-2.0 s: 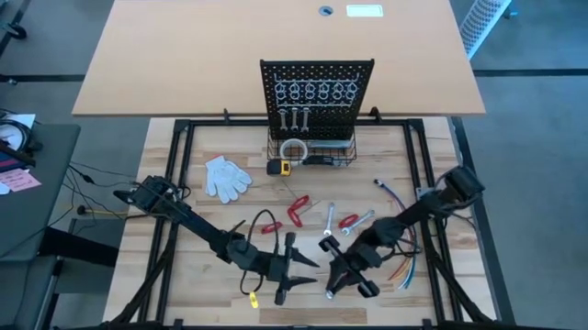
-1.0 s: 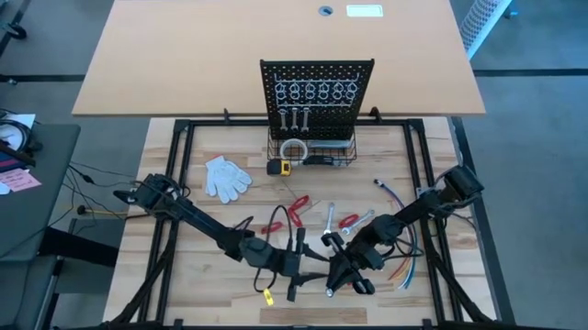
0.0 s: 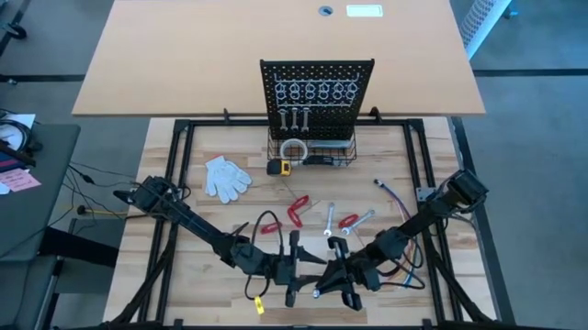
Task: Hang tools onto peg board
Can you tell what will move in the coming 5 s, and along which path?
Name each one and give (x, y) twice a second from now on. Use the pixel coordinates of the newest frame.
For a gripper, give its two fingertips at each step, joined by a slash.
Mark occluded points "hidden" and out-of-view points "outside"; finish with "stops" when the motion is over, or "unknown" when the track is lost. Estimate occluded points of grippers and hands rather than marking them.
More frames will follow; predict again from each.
silver combination wrench: (319, 291) (317, 292) (316, 286) (315, 277) (315, 269) (308, 256) (292, 261) (292, 258) (292, 255) (295, 258) (296, 259)
robot's left gripper: (328, 264)/(327, 277) (326, 271)/(325, 284) (326, 273)/(325, 281) (325, 278)/(325, 279) (325, 268)/(325, 275) (311, 252)/(311, 258) (284, 263)/(285, 269) (288, 253)/(293, 262) (286, 257)/(288, 261) (286, 262)/(287, 264) (287, 262)/(288, 264)
robot's right gripper: (317, 291)/(317, 288) (314, 292)/(313, 289) (312, 290)/(312, 287) (309, 285)/(309, 283) (322, 266)/(322, 266) (317, 254)/(317, 253) (306, 261)/(305, 250) (307, 266)/(305, 252) (301, 258)/(299, 247) (300, 260)/(297, 250) (303, 257)/(302, 252)

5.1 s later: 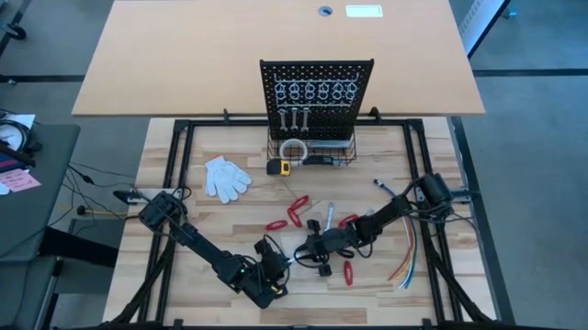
robot's right gripper: (303, 258)/(302, 253) (308, 259)/(307, 256) (307, 264)/(306, 263) (303, 271)/(303, 270) (308, 267)/(306, 259) (315, 260)/(314, 248) (314, 255)/(314, 248) (310, 261)/(310, 249) (311, 260)/(310, 254) (309, 265)/(308, 261) (307, 264)/(306, 261)

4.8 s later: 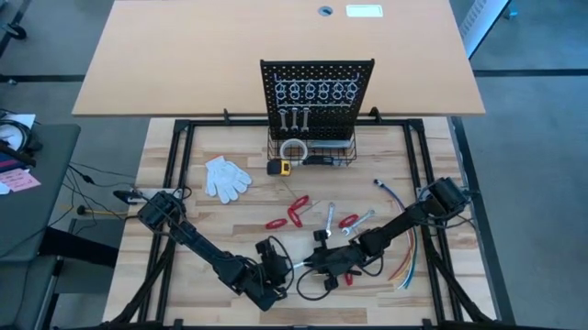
silver combination wrench: (295, 266) (291, 267) (291, 266) (292, 265) (293, 266) (300, 274) (302, 278) (300, 278) (297, 278) (291, 273) (283, 259)
robot's left gripper: (285, 260)/(288, 270) (284, 256)/(287, 266) (284, 258)/(288, 267) (284, 259)/(287, 269) (285, 260)/(288, 269) (287, 258)/(290, 267) (293, 258)/(295, 268) (293, 258)/(295, 267) (294, 259)/(296, 269) (297, 274)/(299, 285) (287, 257)/(291, 266)
robot's right gripper: (309, 265)/(308, 261) (303, 263)/(303, 262) (303, 260)/(303, 258) (307, 263)/(305, 249) (311, 258)/(310, 254) (309, 257)/(308, 256) (298, 253)/(298, 253) (298, 260)/(298, 259) (299, 259)/(299, 258) (298, 260)/(298, 259) (295, 244)/(295, 243)

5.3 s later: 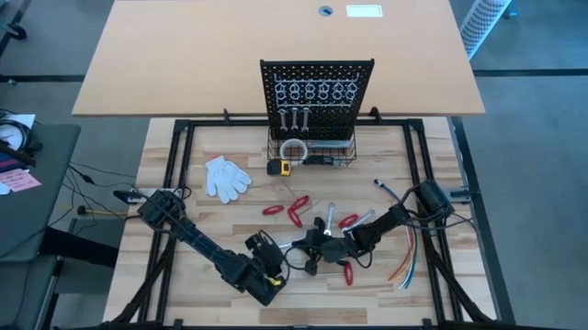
silver combination wrench: (279, 247) (278, 248) (278, 248) (278, 249) (276, 249) (273, 249) (271, 248) (282, 251) (287, 260) (294, 265) (299, 261)
robot's left gripper: (272, 250)/(277, 258) (271, 246)/(276, 254) (277, 243)/(280, 253) (271, 248)/(273, 256) (264, 252)/(265, 257) (265, 253)/(265, 254) (262, 252)/(262, 253) (274, 249)/(274, 250) (282, 264)/(281, 266) (291, 262)/(291, 264) (294, 264)/(293, 266)
robot's right gripper: (297, 245)/(297, 245) (297, 246)/(297, 246) (297, 247)/(297, 247) (297, 248)/(297, 248) (297, 248)/(297, 248) (297, 249)/(297, 249) (307, 250)/(308, 244) (325, 233)/(327, 227) (310, 258)/(311, 249) (314, 276)/(312, 265) (300, 269)/(298, 249)

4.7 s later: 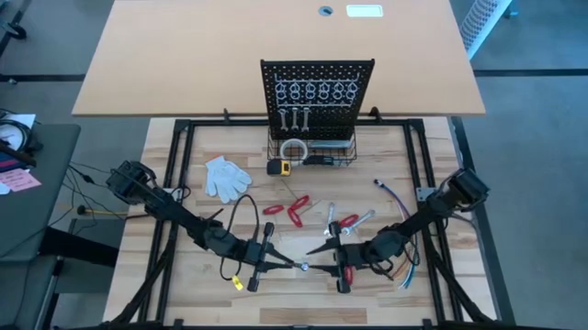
silver combination wrench: (298, 266) (300, 258) (300, 252) (299, 245) (300, 242) (303, 233) (317, 191) (324, 146) (314, 127) stops
robot's left gripper: (293, 265)/(293, 267) (295, 259)/(294, 261) (294, 248)/(294, 251) (293, 242)/(294, 249) (296, 246)/(296, 248) (299, 246)/(299, 246) (315, 191)/(315, 191) (323, 163)/(323, 163) (317, 145)/(317, 145) (316, 143)/(316, 143) (315, 141)/(315, 141)
robot's right gripper: (308, 267)/(307, 255) (299, 273)/(297, 252) (293, 251)/(294, 245) (293, 242)/(293, 241) (296, 242)/(296, 241) (305, 232)/(307, 227) (336, 223)/(342, 214) (342, 227)/(347, 218) (349, 230)/(354, 220) stops

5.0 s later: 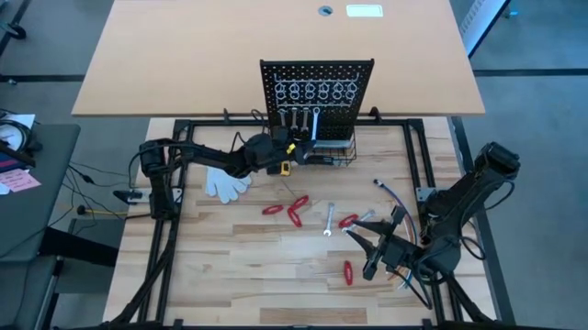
robot's left gripper: (315, 141)/(315, 141) (317, 138)/(317, 138) (315, 141)/(319, 143) (311, 158)/(316, 162) (294, 170)/(300, 178) (288, 175)/(293, 184) (273, 176)/(279, 184) stops
robot's right gripper: (349, 230)/(354, 220) (349, 230)/(354, 220) (349, 230)/(354, 220) (351, 235)/(356, 225) (353, 238)/(357, 228) (352, 241)/(358, 228) (336, 238)/(338, 222) (329, 223)/(336, 213) (323, 227)/(326, 216) (321, 227)/(322, 225) (310, 229)/(310, 229)

